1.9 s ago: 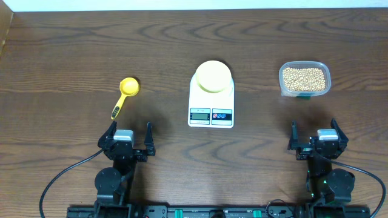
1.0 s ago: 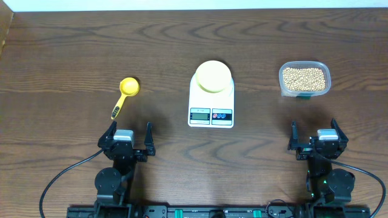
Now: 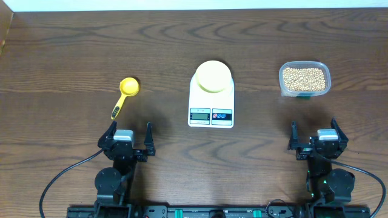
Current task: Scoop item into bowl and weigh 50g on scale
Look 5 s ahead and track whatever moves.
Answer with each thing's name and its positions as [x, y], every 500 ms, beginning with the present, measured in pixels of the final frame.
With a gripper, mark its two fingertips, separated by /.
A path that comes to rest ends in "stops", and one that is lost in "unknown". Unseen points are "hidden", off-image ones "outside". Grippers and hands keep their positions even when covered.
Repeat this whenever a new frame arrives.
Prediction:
robot's left gripper: [117, 122]/[149, 124] [118, 121]/[150, 124] [116, 114]/[148, 117] [122, 85]/[154, 89] [104, 68]/[130, 65] [91, 68]/[117, 67] [98, 73]/[122, 74] [106, 83]/[124, 85] [122, 88]/[130, 87] [114, 87]/[137, 84] [123, 82]/[128, 82]

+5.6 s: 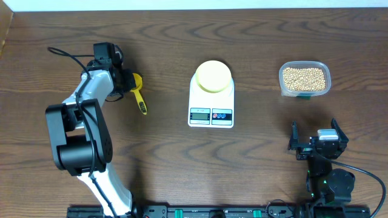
yellow measuring scoop: [136, 90] [145, 78] [151, 72] [152, 72] [153, 72] [157, 74] [157, 71] [157, 68] [157, 66] stops
robot's left gripper: [125, 84]/[126, 84] [127, 67]/[128, 67] [139, 65]/[140, 65] [139, 65]/[140, 65] [139, 69]/[140, 68] [144, 73]/[144, 72] [143, 69]/[144, 68] [143, 67]/[144, 66] [143, 64]/[144, 64] [142, 63]/[143, 63] [143, 67]/[143, 66]
robot's right gripper: [294, 121]/[330, 120] [294, 121]/[330, 120] [294, 121]/[330, 120] [294, 121]/[330, 120] [294, 121]/[330, 120] [294, 121]/[330, 120] [294, 121]/[330, 120] [291, 120]/[326, 117] [285, 113]/[320, 104] [268, 101]/[296, 85] [260, 89]/[282, 74]

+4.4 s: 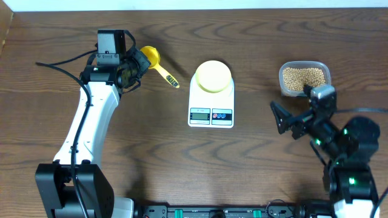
yellow measuring scoop: [156, 64] [156, 64] [158, 64] [166, 68] [185, 65] [204, 63] [217, 64] [221, 69] [223, 70] [231, 71] [244, 72]
robot's left gripper: [142, 63]/[143, 62] [143, 67]/[143, 66] [145, 68]/[145, 67] [151, 71]/[151, 71] [176, 64]/[176, 63] [197, 65]/[198, 64] [206, 71]/[207, 70] [212, 75]/[213, 74] [213, 76]/[213, 75] [213, 77]/[215, 74] [204, 72]/[214, 62]
robot's right gripper: [270, 102]/[299, 86] [261, 91]/[283, 76] [258, 82]/[277, 68] [252, 70]/[268, 64] [236, 66]/[245, 67] [235, 64]/[242, 66] [228, 67]/[234, 68] [225, 72]/[229, 73] [226, 74]/[229, 75] [227, 74]/[227, 74] [243, 75]/[243, 75]

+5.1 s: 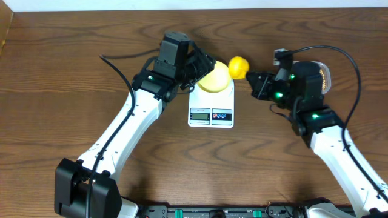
yellow measuring scoop: [246, 73] [281, 58] [296, 66] [297, 67] [297, 67] [297, 68] [297, 68] [297, 68] [296, 68] [296, 71] [297, 66]
robot's left gripper: [202, 67]/[214, 59] [179, 71]/[196, 71] [190, 100]/[201, 100] [210, 112]/[212, 113] [213, 112]/[213, 113] [215, 114]/[216, 114] [215, 114]/[216, 114] [216, 114]/[217, 114] [217, 99]/[218, 99] [211, 105]/[212, 105] [206, 95]/[207, 95]
robot's right gripper: [250, 74]/[250, 74] [283, 60]/[283, 60] [295, 67]/[295, 67] [295, 69]/[295, 69] [295, 69]/[295, 69] [295, 70]/[295, 70] [295, 70]/[295, 70] [295, 70]/[295, 70] [295, 70]/[295, 70] [294, 73]/[294, 73] [295, 68]/[295, 68]

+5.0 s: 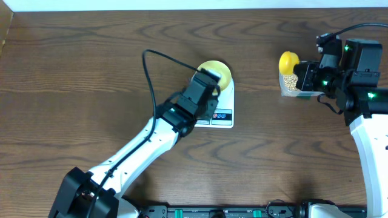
yellow measuring scoop: [297, 66] [308, 48] [320, 46] [316, 51] [306, 69] [303, 88] stops
robot's left gripper: [205, 91]/[206, 92] [156, 30]/[158, 30] [147, 35]/[178, 35] [169, 57]/[198, 61] [200, 91]/[228, 104] [213, 104]/[228, 111] [212, 111]/[213, 112] [212, 115]/[213, 115] stops
robot's right gripper: [296, 66]/[296, 66] [305, 49]/[305, 49] [318, 49]/[318, 49] [315, 50]/[315, 50] [301, 78]/[301, 78] [301, 88]/[301, 88] stops

